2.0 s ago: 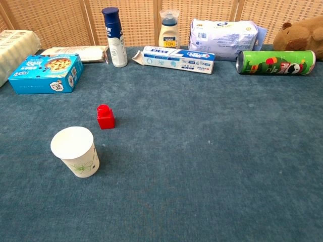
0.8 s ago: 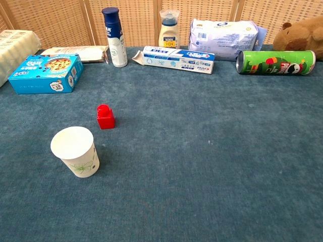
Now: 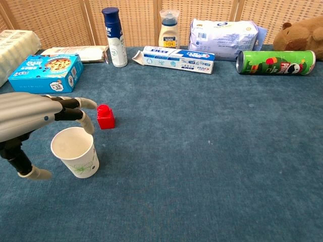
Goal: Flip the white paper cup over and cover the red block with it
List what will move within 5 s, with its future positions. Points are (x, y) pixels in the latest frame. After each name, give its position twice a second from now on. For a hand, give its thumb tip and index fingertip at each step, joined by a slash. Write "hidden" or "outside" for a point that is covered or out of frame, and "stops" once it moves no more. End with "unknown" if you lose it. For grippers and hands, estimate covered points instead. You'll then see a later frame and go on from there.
white paper cup: (76, 152) (77, 149) (76, 152) (75, 152) (74, 149) (66, 140) (58, 133) (50, 135) (52, 132) (54, 130) (50, 134)
five-fingered robot hand: (50, 175)/(91, 132) (57, 168)/(95, 127) (56, 164)/(94, 123) (66, 164)/(93, 137) (67, 158)/(85, 139) (57, 148)/(72, 126) (46, 138)/(56, 114) (22, 125)/(32, 100) (5, 128)/(32, 85) (11, 150)/(52, 113) (27, 155)/(63, 122)

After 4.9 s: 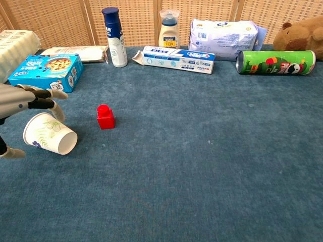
white paper cup: (49, 134) (50, 134) (56, 129) (49, 131) (46, 132) (43, 134) (48, 128) (66, 107) (83, 93) (94, 90) (95, 94)
five-fingered robot hand: (24, 155)/(62, 120) (38, 155)/(67, 129) (47, 153)/(75, 126) (44, 154)/(69, 131) (40, 152)/(65, 131) (37, 150)/(60, 131) (42, 143)/(63, 122) (58, 113)/(72, 89) (74, 91)/(81, 73) (85, 84)/(89, 71) (86, 87)/(89, 75)

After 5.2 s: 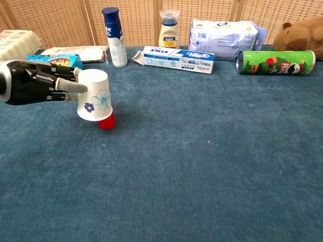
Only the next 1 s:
white paper cup: (94, 96) (101, 113) (101, 113)
five-fingered robot hand: (86, 89)/(89, 76) (83, 87)/(92, 71) (52, 89)/(68, 54)

